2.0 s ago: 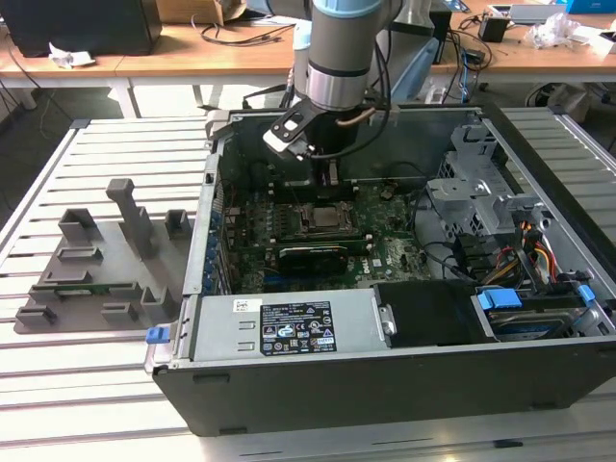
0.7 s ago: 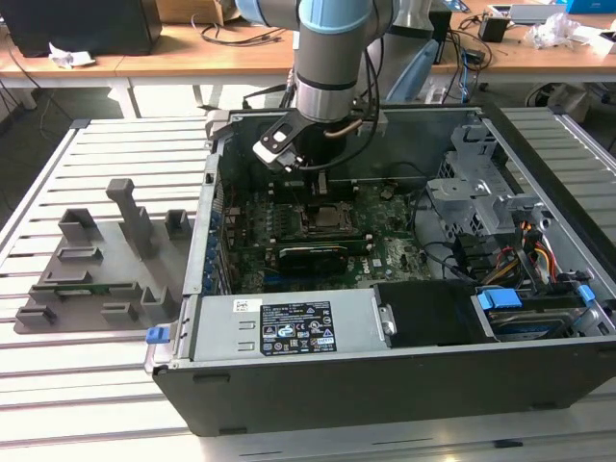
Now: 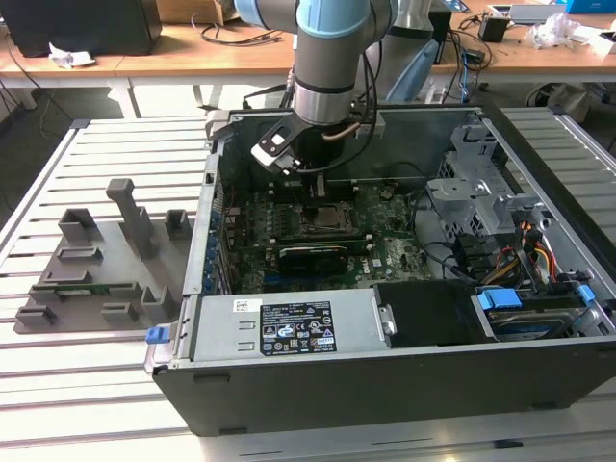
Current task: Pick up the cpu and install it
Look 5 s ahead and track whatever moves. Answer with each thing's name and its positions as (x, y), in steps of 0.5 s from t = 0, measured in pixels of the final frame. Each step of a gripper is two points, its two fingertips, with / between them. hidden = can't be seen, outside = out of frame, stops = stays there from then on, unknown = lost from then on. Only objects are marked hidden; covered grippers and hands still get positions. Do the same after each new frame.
gripper: (309, 219)/(309, 218) (309, 219)/(309, 219) (310, 220)/(310, 220) (324, 220)/(324, 220) (334, 219)/(333, 219) (334, 217)/(334, 217) (334, 211)/(334, 211) (335, 203)/(335, 203) (336, 191)/(336, 191) stops

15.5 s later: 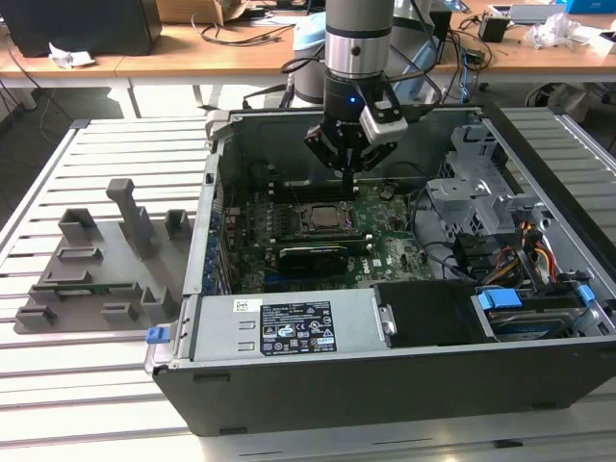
gripper: (347, 194)/(347, 194) (348, 194)/(347, 194) (348, 194)/(348, 194) (349, 194)/(348, 194) (349, 194)/(349, 194) (349, 193)/(349, 193) (346, 194)/(345, 194) (344, 190)/(344, 190) (344, 190)/(344, 190) (336, 190)/(335, 190) (329, 190)/(328, 191)

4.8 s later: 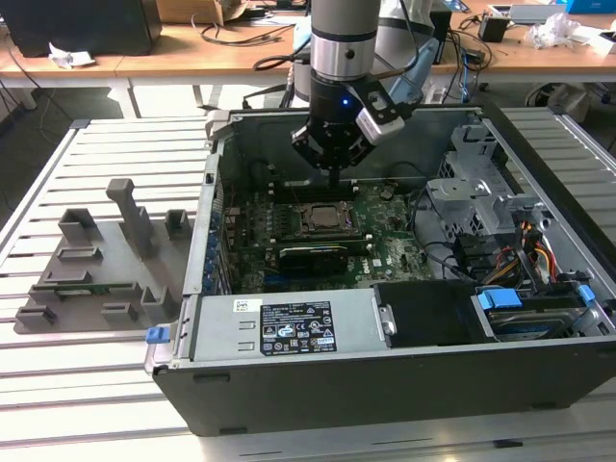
gripper: (331, 190)/(331, 190) (324, 191)/(324, 191) (320, 191)/(320, 191) (317, 191)/(316, 191) (313, 191)/(312, 191) (307, 192)/(306, 192) (295, 192)/(294, 192) (284, 193)/(284, 193) (278, 188)/(278, 188) (277, 184)/(277, 184) (277, 180)/(276, 180)

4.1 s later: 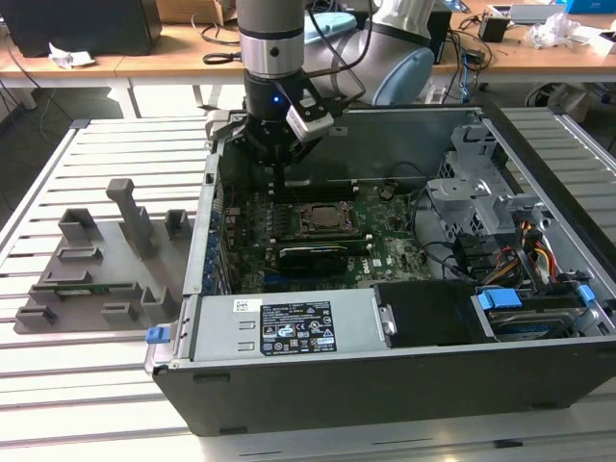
metal CPU socket lever: (285, 186) (285, 185) (285, 185) (286, 185) (289, 184) (295, 183) (303, 182) (314, 191) (319, 194) stops
gripper: (278, 187)/(277, 187) (277, 183)/(277, 183) (277, 180)/(276, 180) (277, 180)/(277, 180) (279, 180)/(279, 180) (287, 180)/(286, 180) (296, 179)/(295, 179) (301, 179)/(301, 179) (308, 179)/(308, 179) (313, 178)/(313, 178) (324, 179)/(324, 179)

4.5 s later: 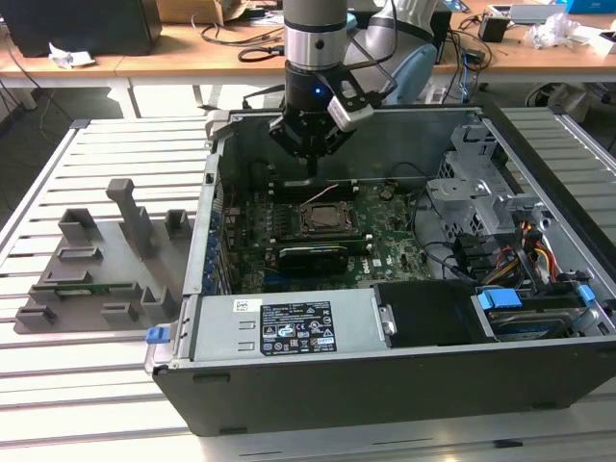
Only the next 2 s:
gripper: (313, 178)/(313, 178) (324, 179)/(324, 179) stops

